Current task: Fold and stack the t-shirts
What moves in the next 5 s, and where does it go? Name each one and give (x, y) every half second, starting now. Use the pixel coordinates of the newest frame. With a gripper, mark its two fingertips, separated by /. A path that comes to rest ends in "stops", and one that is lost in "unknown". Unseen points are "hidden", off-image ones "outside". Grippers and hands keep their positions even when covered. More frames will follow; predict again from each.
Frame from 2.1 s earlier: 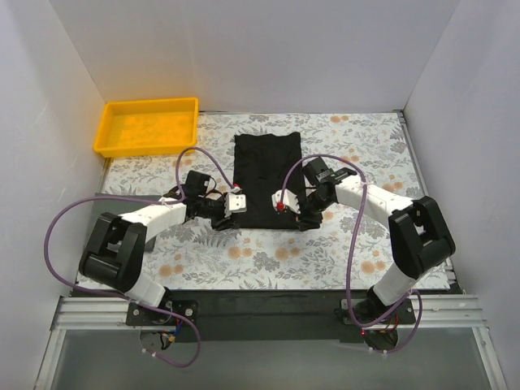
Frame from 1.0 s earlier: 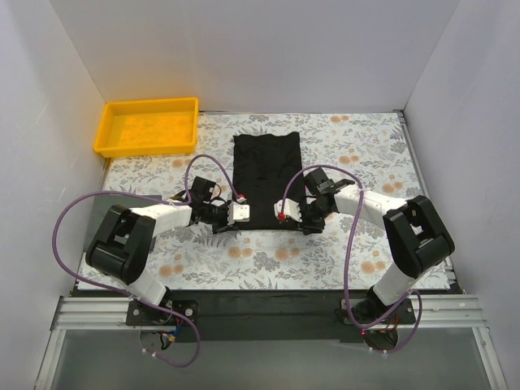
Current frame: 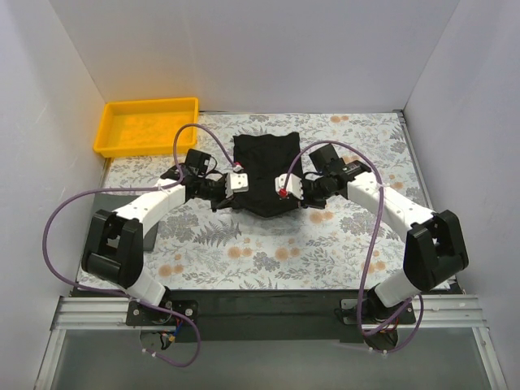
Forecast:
black t-shirt: (267, 174) (269, 202) (267, 206) (267, 207) (269, 216) (268, 256) (268, 258) (268, 258) (268, 259) (269, 257) (269, 254)
robot's left gripper: (240, 205)/(240, 206) (233, 226)/(233, 227) (235, 190)/(235, 192) (236, 173)/(236, 175) (239, 196)/(239, 197) (235, 217)/(236, 223) (262, 222)/(262, 230) (269, 231)/(268, 235) (271, 234)/(270, 235) (274, 225)/(273, 227) (274, 219)/(273, 222)
robot's right gripper: (301, 206)/(301, 206) (310, 229)/(310, 229) (305, 199)/(305, 199) (300, 178)/(300, 178) (299, 194)/(299, 194) (304, 231)/(302, 218) (277, 211)/(277, 211) (272, 219)/(272, 219) (266, 235)/(266, 235) stops

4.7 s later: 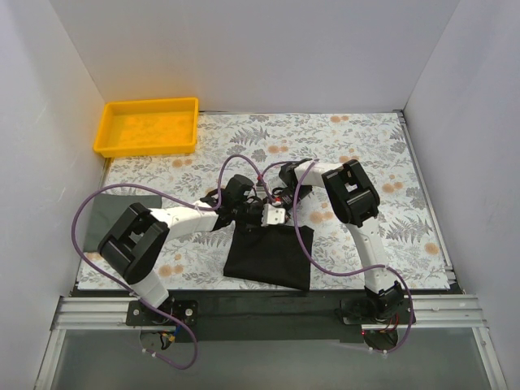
black t-shirt: (270, 255) (269, 253) (269, 249) (269, 249) (269, 246) (271, 224) (272, 215) (273, 216) (271, 214) (267, 213) (265, 212)
robot's left gripper: (275, 222)/(275, 224) (270, 217)/(270, 223) (241, 200)/(245, 209) (240, 207)/(245, 214) (237, 215)/(237, 216) (231, 189)/(236, 192) (250, 213)/(259, 208) (264, 243)/(274, 229) (253, 237)/(261, 226) (247, 237)/(256, 225) (238, 216)/(251, 208)
robot's right gripper: (266, 237)/(266, 237) (266, 228)/(267, 227) (282, 202)/(287, 196) (300, 224)/(305, 217) (307, 226)/(307, 226) (299, 185)/(306, 178) (284, 208)/(291, 207) (274, 234)/(282, 240) (284, 233)/(287, 240) (292, 240)/(298, 240) (295, 227)/(303, 222)

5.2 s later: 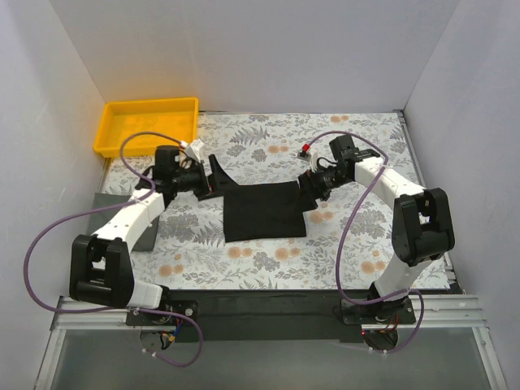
black t-shirt: (264, 211) (264, 211) (264, 211) (264, 211) (264, 211) (262, 212) (255, 216) (246, 221) (226, 225) (174, 221) (142, 212)
robot's left gripper: (225, 194)/(239, 187) (177, 206)/(195, 194) (177, 215)/(196, 202) (176, 217)/(194, 203) (181, 218)/(197, 204) (203, 227)/(212, 208) (219, 223)/(227, 203) (222, 224)/(225, 217) (202, 215)/(203, 214) (163, 212)/(165, 212) (126, 194)/(128, 193)
robot's right gripper: (293, 212)/(302, 203) (252, 230)/(257, 216) (228, 244)/(231, 232) (225, 245)/(226, 237) (225, 239)/(225, 239) (223, 230)/(223, 230) (221, 233)/(221, 233) (208, 230)/(208, 230) (216, 240)/(220, 222) (242, 227)/(251, 205) (247, 229)/(256, 207)

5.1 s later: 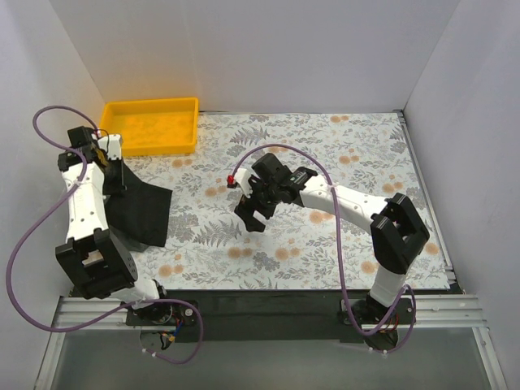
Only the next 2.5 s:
black t-shirt: (136, 210) (132, 212) (129, 216) (124, 218) stops
robot's left gripper: (122, 193)/(124, 193) (110, 201)/(112, 201) (100, 206)/(102, 206) (83, 191)/(111, 193) (180, 135)/(205, 141) (213, 193)/(235, 196)
robot's right gripper: (247, 229)/(256, 207) (248, 229)/(257, 207) (249, 229)/(258, 207) (265, 214)/(277, 195) (317, 180)/(337, 168) (334, 214)/(354, 209)

